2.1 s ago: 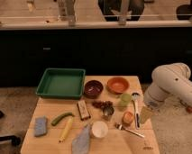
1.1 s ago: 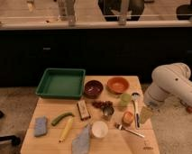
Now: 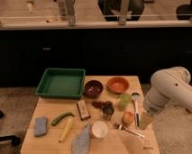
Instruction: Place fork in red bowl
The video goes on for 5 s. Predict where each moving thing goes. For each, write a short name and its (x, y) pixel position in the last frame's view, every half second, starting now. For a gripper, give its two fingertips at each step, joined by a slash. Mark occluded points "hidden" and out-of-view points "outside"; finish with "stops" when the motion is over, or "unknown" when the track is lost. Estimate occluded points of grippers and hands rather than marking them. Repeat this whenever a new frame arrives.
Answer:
robot's right gripper: (140, 127)/(143, 105) (140, 134)/(142, 111) (135, 139)/(137, 116) (132, 135)/(135, 115) (132, 132)/(136, 113) (131, 134)/(134, 115) (131, 138)/(132, 118) (130, 141)/(131, 120) (130, 141)/(131, 120) (128, 140)/(130, 122) (127, 140)/(130, 123)

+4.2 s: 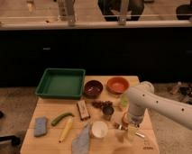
robot's right gripper: (130, 140)/(131, 120) (127, 140)/(130, 122) (127, 141)/(130, 124) (126, 143)/(132, 124) (125, 143)/(131, 124) (124, 143)/(130, 124) (123, 142)/(129, 124) (123, 142)/(128, 124) (123, 142)/(128, 124) (123, 142)/(128, 124) (124, 140)/(128, 127)

